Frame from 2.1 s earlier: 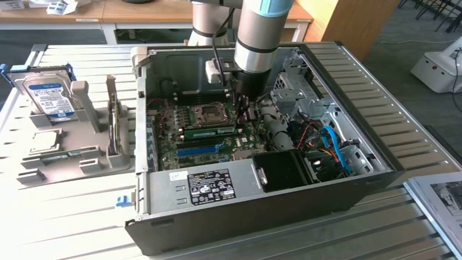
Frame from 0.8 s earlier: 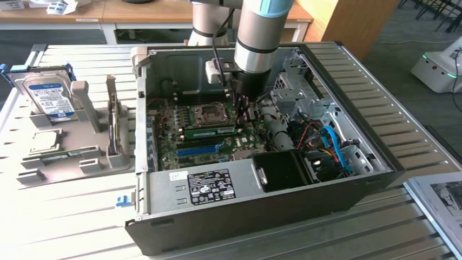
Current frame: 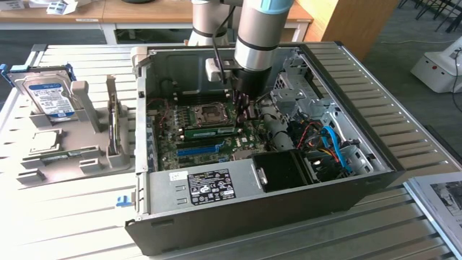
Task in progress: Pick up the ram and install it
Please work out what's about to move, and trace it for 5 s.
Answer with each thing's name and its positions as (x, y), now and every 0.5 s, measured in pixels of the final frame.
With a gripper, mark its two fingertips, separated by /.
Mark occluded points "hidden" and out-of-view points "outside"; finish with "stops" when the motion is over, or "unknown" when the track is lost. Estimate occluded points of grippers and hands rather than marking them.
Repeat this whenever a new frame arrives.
black robot gripper: (239, 126)/(238, 123) (239, 126)/(238, 123) (239, 125)/(239, 122) (239, 124)/(239, 121) (240, 123)/(239, 120) (239, 123)/(238, 120) (238, 122)/(237, 119) (237, 122)/(236, 119) (235, 122)/(234, 119) (233, 122)/(232, 119) (230, 122)/(230, 119)

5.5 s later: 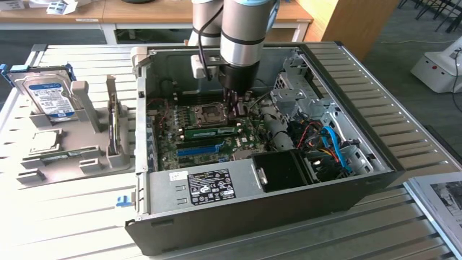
black robot gripper: (228, 123)/(227, 120) (227, 123)/(226, 120) (226, 123)/(225, 120) (225, 123)/(224, 121) (224, 124)/(223, 121) (222, 124)/(222, 121) (221, 124)/(220, 121) (220, 124)/(219, 121) (218, 124)/(217, 121) stops

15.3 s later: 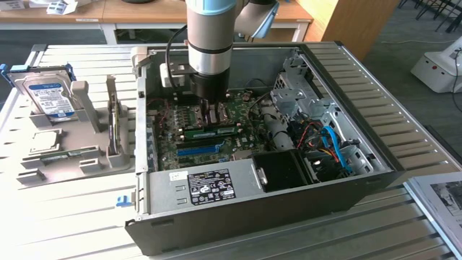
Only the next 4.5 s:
black robot gripper: (206, 131)/(206, 128) (206, 131)/(206, 128) (206, 131)/(206, 129) (206, 131)/(206, 129) (206, 131)/(206, 128) (206, 128)/(206, 125) (206, 125)/(206, 123) (206, 123)/(206, 120) stops

